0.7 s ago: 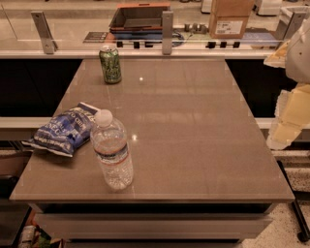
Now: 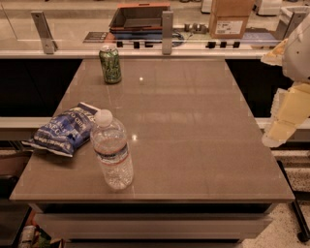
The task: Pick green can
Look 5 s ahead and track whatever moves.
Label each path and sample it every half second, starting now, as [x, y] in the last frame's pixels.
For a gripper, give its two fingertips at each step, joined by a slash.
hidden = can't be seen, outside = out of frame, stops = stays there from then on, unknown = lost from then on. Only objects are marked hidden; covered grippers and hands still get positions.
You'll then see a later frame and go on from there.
robot gripper: [269, 142]/[263, 60] [240, 138]/[246, 61] [211, 134]/[229, 65] [181, 131]/[212, 71] [166, 121]/[206, 65] [161, 111]/[205, 58] [155, 102]/[199, 51] [138, 86]/[176, 40] [121, 78]/[157, 38] [107, 76]/[142, 40] [99, 75]/[134, 43]

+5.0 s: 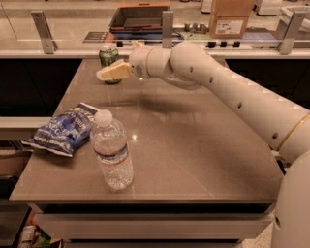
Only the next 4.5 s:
green can: [110, 64] [110, 64] [110, 64] [110, 64] [110, 64] [109, 65] [106, 66] [105, 66] [104, 64] [104, 59]
robot gripper: [99, 75]/[134, 43] [96, 74]/[130, 44] [94, 74]/[127, 45] [93, 74]/[126, 47] [92, 74]/[124, 48] [93, 69]/[111, 53] [95, 66]/[105, 56] [95, 64]/[103, 56] [94, 63]/[102, 54] [94, 58]/[102, 50]

